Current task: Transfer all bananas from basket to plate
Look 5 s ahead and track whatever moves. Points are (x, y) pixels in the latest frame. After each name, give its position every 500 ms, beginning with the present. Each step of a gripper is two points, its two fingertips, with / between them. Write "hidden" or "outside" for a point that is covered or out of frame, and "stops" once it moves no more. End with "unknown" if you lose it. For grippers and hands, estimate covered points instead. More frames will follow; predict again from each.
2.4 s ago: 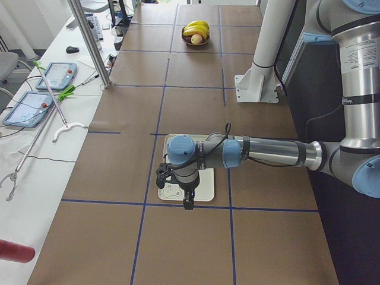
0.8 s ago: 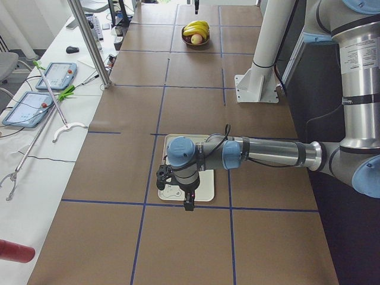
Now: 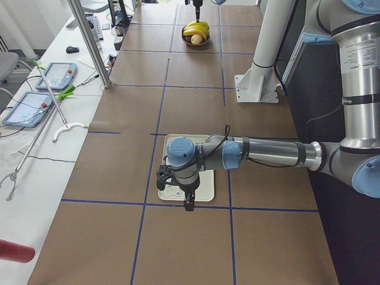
long yellow banana: (198, 23) (198, 23) (198, 23) (198, 23) (198, 23) (197, 22) (195, 20) (191, 17) (187, 13) (189, 14) (191, 14)
curved yellow banana: (197, 26) (197, 25) (198, 25) (198, 24) (198, 24) (198, 24) (197, 23) (194, 20) (191, 17) (193, 18) (195, 18)
robot's left gripper: (192, 207)/(194, 185) (192, 207)/(194, 185) (192, 207)/(194, 185) (192, 207)/(194, 185) (192, 207)/(194, 185) (192, 207)/(194, 185) (192, 207)/(194, 185) (191, 205)/(194, 183) (184, 198)/(188, 177) (166, 183)/(173, 164) (165, 183)/(173, 164)
robot's right gripper: (199, 23)/(198, 17) (198, 24)/(198, 18) (197, 25)/(197, 19) (198, 25)/(197, 20) (199, 26)/(198, 21) (199, 26)/(198, 22) (197, 22)/(196, 19) (194, 14)/(193, 11) (191, 14)/(190, 12) (191, 18)/(190, 16) (195, 16)/(194, 13)

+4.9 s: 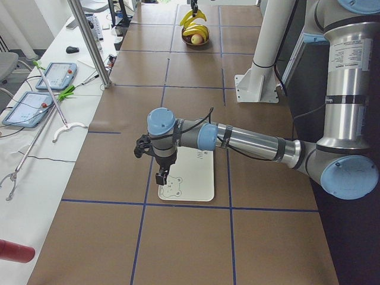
long yellow banana: (191, 14) (192, 13) (193, 13) (192, 14) (192, 14) (192, 14) (192, 14) (192, 22) (191, 32) (191, 41) hidden
robot's left gripper: (165, 183)/(172, 164) (165, 182)/(173, 164) (166, 183)/(173, 164) (166, 184)/(174, 165) (167, 184)/(174, 166) (167, 185)/(174, 166) (166, 184)/(174, 166) (159, 174)/(168, 156) (159, 156)/(166, 139) (164, 127)/(166, 111) (177, 102)/(173, 88)
robot's right gripper: (194, 17)/(193, 15) (196, 15)/(196, 12) (195, 15)/(196, 12) (195, 16)/(196, 14) (195, 17)/(196, 14) (195, 17)/(196, 14) (195, 17)/(196, 14) (192, 25)/(192, 23) (192, 33)/(191, 32) (194, 42)/(193, 42) (197, 53)/(195, 52)

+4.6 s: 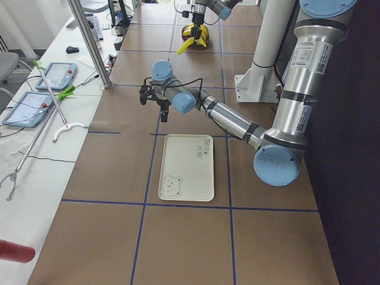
long yellow banana: (191, 43) hidden hidden (198, 63) (198, 64) (198, 64) (197, 65) (195, 76) (191, 94) (187, 128) (183, 160)
robot's left gripper: (165, 122)/(167, 106) (179, 97)/(175, 82) (187, 75)/(178, 62) (190, 71)/(181, 60) (193, 72)/(184, 60) (192, 71)/(186, 63) (190, 69)/(187, 65) (188, 75)/(185, 71) (183, 102)/(180, 98) (178, 134)/(175, 130) (174, 169)/(171, 164)
robot's right gripper: (195, 45)/(193, 44) (197, 54)/(195, 53) (199, 62)/(197, 61) (199, 64)/(198, 63) (201, 65)/(200, 65) (202, 66)/(201, 65) (203, 64)/(201, 63) (201, 60)/(199, 58) (197, 46)/(196, 45) (194, 40)/(195, 36) (195, 35)/(194, 30)

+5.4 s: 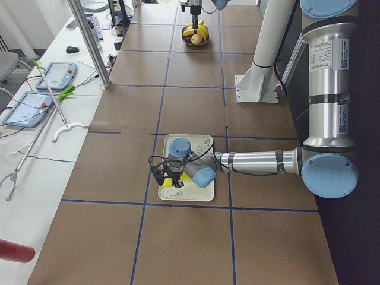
robot's left gripper: (174, 184)/(171, 179) (175, 188)/(171, 179) (174, 174)/(167, 158) (173, 167)/(167, 150) stops
robot's right gripper: (196, 34)/(194, 29) (196, 34)/(194, 29) (198, 32)/(196, 27) (203, 25)/(199, 19) (204, 21)/(197, 16) (204, 23)/(196, 18) (204, 25)/(197, 21) (205, 26)/(198, 23) (204, 26)/(200, 25) (202, 24)/(199, 22) (196, 16)/(193, 14)

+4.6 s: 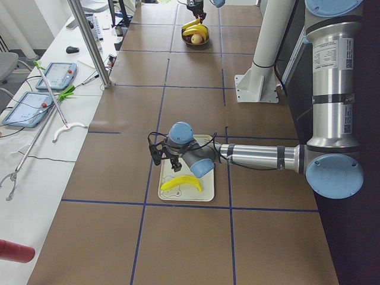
curved yellow banana: (191, 24) (186, 28) (182, 33) (177, 37) (179, 50) hidden hidden hidden hidden hidden (182, 76)
robot's left gripper: (173, 167)/(167, 151) (173, 166)/(167, 150) (173, 157)/(169, 140) (171, 133)/(169, 116) (173, 116)/(172, 100) (175, 103)/(173, 88) (176, 89)/(174, 75) (179, 80)/(177, 66) (181, 81)/(179, 68) (182, 79)/(182, 72) (183, 80)/(182, 75)
robot's right gripper: (201, 22)/(198, 20) (195, 16)/(191, 14) (188, 23)/(184, 21) (188, 36)/(183, 34) (190, 49)/(186, 47) (194, 59)/(189, 57) (197, 65)/(192, 62) (197, 72)/(192, 69) stops

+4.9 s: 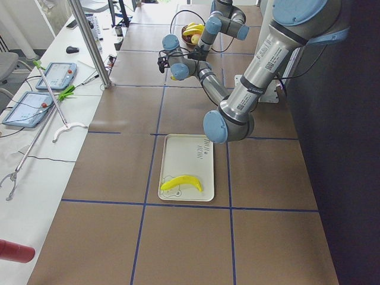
curved yellow banana: (182, 76) (182, 77) (181, 80) (178, 88) (175, 98) (174, 130) (172, 162) (176, 169) (179, 169) stops
robot's left gripper: (183, 79)/(182, 74) (182, 80)/(182, 76) (182, 82)/(181, 77) (177, 92)/(176, 88) (170, 109)/(170, 104) (165, 141)/(166, 136) (163, 166)/(165, 161) (168, 172)/(170, 166) (170, 171)/(174, 163) (168, 162)/(175, 147) (168, 151)/(174, 136)
robot's right gripper: (196, 73)/(191, 70) (200, 74)/(189, 67) (201, 72)/(189, 65) (202, 65)/(190, 58) (199, 56)/(188, 49) (196, 47)/(187, 41) (197, 41)/(190, 34) (197, 40)/(191, 34) (198, 40)/(191, 34) (201, 37)/(195, 30) (207, 30)/(201, 23)

